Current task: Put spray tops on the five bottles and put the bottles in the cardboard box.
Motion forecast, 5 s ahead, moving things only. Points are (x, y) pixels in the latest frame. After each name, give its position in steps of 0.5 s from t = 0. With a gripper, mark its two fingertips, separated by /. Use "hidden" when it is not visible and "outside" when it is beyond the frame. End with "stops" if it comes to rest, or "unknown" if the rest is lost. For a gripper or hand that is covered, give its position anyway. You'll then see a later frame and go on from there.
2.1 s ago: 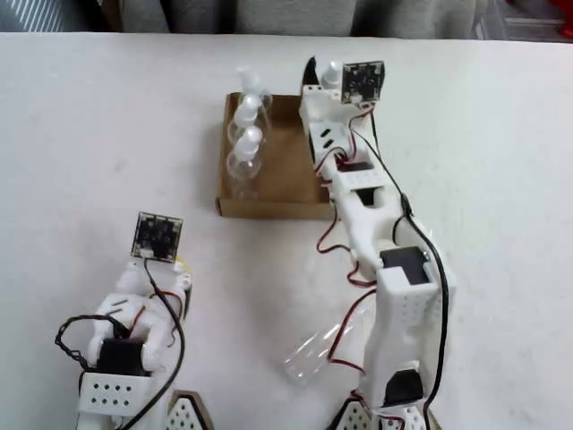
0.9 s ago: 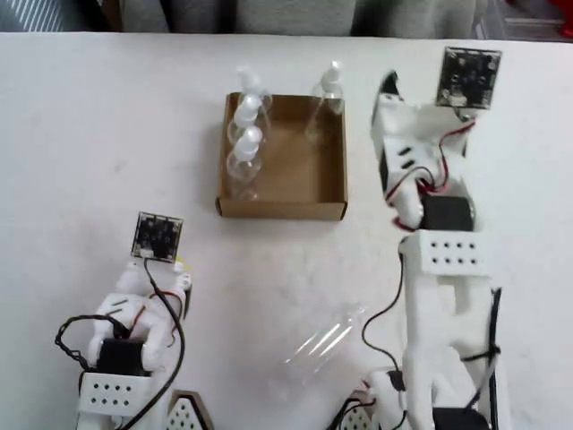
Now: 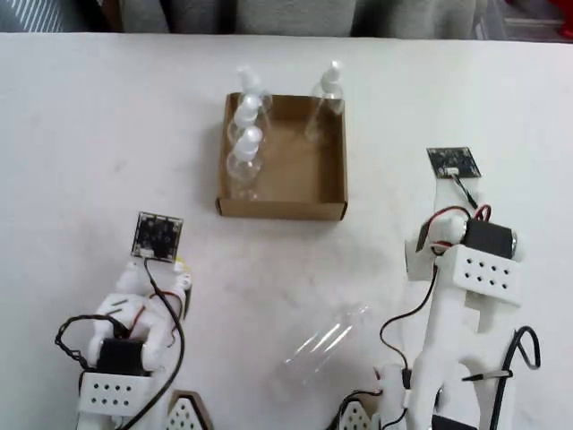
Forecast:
left gripper: (171, 257)/(179, 258) (171, 257)/(179, 258) (171, 258)/(179, 259) (170, 258)/(178, 259) (167, 260)/(175, 261) (165, 262)/(173, 263) (165, 262)/(173, 263) (165, 262)/(173, 263) (167, 268)/(178, 270) (195, 278)/(219, 283) (223, 288)/(260, 296)
right gripper: (421, 242)/(455, 249) (420, 236)/(450, 242) (419, 230)/(445, 236) (411, 224)/(433, 229) (368, 218)/(394, 220) (278, 253)/(303, 246) (218, 294)/(240, 284) (228, 274)/(253, 266) (302, 291)/(326, 280) (321, 294)/(345, 284) (340, 298)/(363, 288)

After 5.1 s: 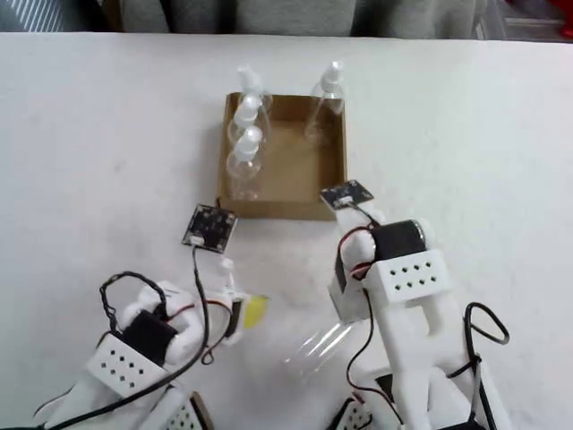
clear plastic bottle: (325, 345) (325, 345) (325, 345) (325, 345) (325, 345) (325, 345) (309, 334) (294, 322) (287, 319) (281, 314) (265, 314)
white spray top: (235, 302) (235, 302) (235, 302) (233, 301) (197, 282) (136, 265) stops
left gripper: (228, 290)/(268, 298) (223, 295)/(260, 299) (221, 298)/(253, 303) (226, 295)/(244, 296) (188, 272)/(208, 270) (128, 252)/(149, 240) stops
right gripper: (344, 298)/(367, 288) (344, 298)/(367, 288) (344, 298)/(367, 288) (344, 298)/(367, 288) (329, 309)/(351, 297) (324, 358)/(326, 328) (328, 337)/(336, 310) (331, 315)/(346, 292) (318, 303)/(335, 283) (304, 288)/(324, 272) (290, 290)/(310, 274)

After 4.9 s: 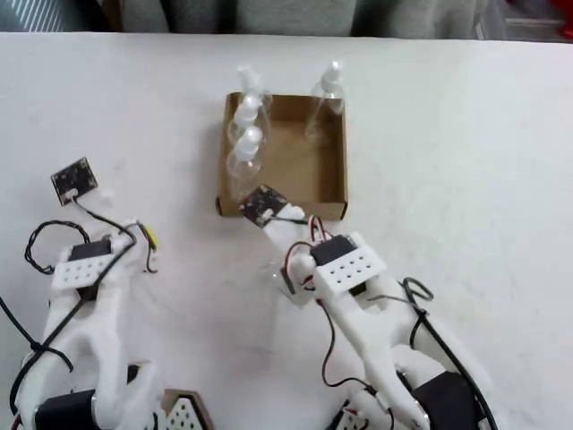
clear plastic bottle: (267, 314) (257, 314) (253, 316) (251, 319) (251, 320) (252, 321) (252, 323) (248, 323) (245, 323) (244, 322) (261, 306)
right gripper: (292, 291)/(311, 274) (284, 287)/(306, 274) (261, 292)/(286, 281) (241, 294)/(273, 289) (235, 295)/(272, 292) (235, 291)/(275, 290) (235, 286)/(277, 286) (230, 282)/(273, 282) (225, 282)/(267, 282) (224, 285)/(262, 284) (242, 275)/(277, 271)

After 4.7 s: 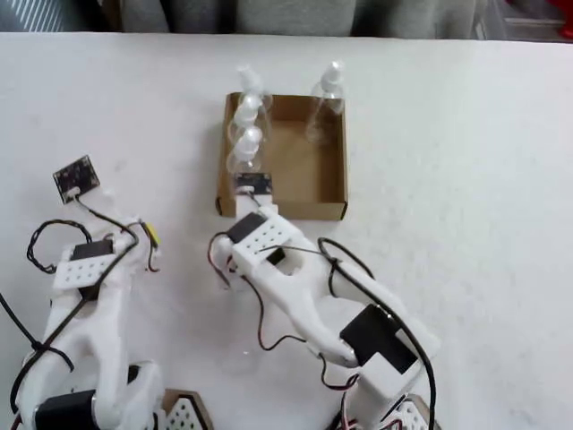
clear plastic bottle: (244, 321) (273, 297) (302, 273) (297, 253) (293, 232) (283, 234) (272, 240) (265, 244) stops
white spray top: (133, 264) (133, 264) (133, 264) (147, 188) (160, 112) (195, 96) (235, 94) (262, 104) (266, 129) (262, 163) (259, 195)
left gripper: (126, 250)/(147, 238) (126, 250)/(147, 238) (126, 250)/(147, 238) (137, 179)/(164, 172) (148, 108)/(182, 106) (183, 91)/(218, 93) (224, 86)/(259, 94) (250, 93)/(286, 105) (255, 119)/(291, 131) (250, 156)/(285, 166) (246, 191)/(281, 199)
right gripper: (225, 287)/(261, 285) (253, 268)/(288, 262) (281, 249)/(316, 240) (273, 235)/(311, 223) (266, 221)/(305, 205) (254, 227)/(292, 206) (242, 238)/(276, 212) (235, 247)/(267, 216) stops

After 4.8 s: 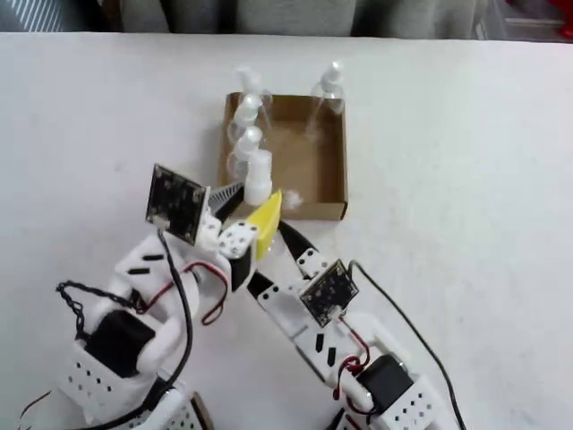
clear plastic bottle: (265, 244) (263, 248) (263, 249) (265, 247) (269, 244) (282, 236) (298, 214) (315, 193) (320, 171) (322, 149) (324, 136)
white spray top: (258, 185) (260, 210) (268, 230) (279, 239) (284, 236) (298, 227) (323, 207) (348, 187) (346, 159) (337, 129) (332, 111)
left gripper: (245, 182)/(280, 189) (247, 206)/(281, 215) (248, 218)/(290, 236) (244, 217)/(299, 250) (227, 226)/(278, 255) (202, 232)/(242, 247) (177, 232)/(202, 240) (151, 231)/(162, 233) (146, 232)/(154, 232) stops
right gripper: (235, 250)/(269, 218) (232, 252)/(267, 222) (232, 250)/(266, 221) (236, 245)/(265, 218) (241, 241)/(271, 215) (256, 228)/(287, 206) (279, 202)/(315, 184) (302, 175)/(343, 162) (306, 153)/(346, 142) (305, 131)/(344, 123) (305, 118)/(342, 111)

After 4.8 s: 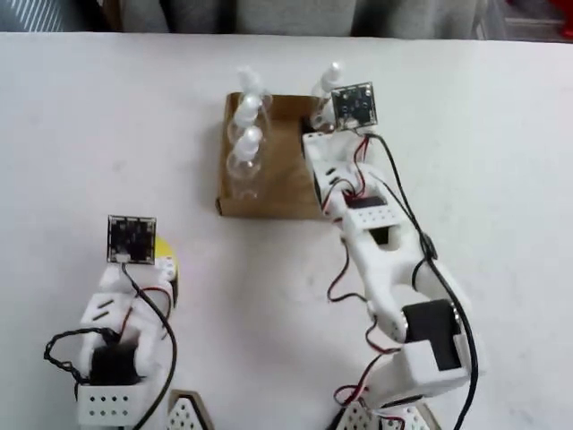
clear bottle with spray top: (325, 106) (326, 105) (328, 104) (329, 104) (327, 103) (316, 99) (297, 105) stops
clear plastic bottle: (323, 136) (325, 136) (326, 135) (327, 135) (324, 144) (314, 156) (311, 166) (308, 165) (305, 165) (302, 165) (300, 165)
white spray top: (332, 111) hidden hidden hidden (358, 107) hidden hidden hidden hidden hidden hidden
right gripper: (304, 117)/(342, 111) (305, 118)/(343, 111) (306, 119)/(344, 111) (306, 118)/(344, 110) (312, 117)/(345, 111) (313, 117)/(338, 111) (313, 113)/(329, 110) (308, 132)/(324, 128) (302, 151)/(318, 147) (297, 168)/(312, 163) (293, 176)/(308, 170)

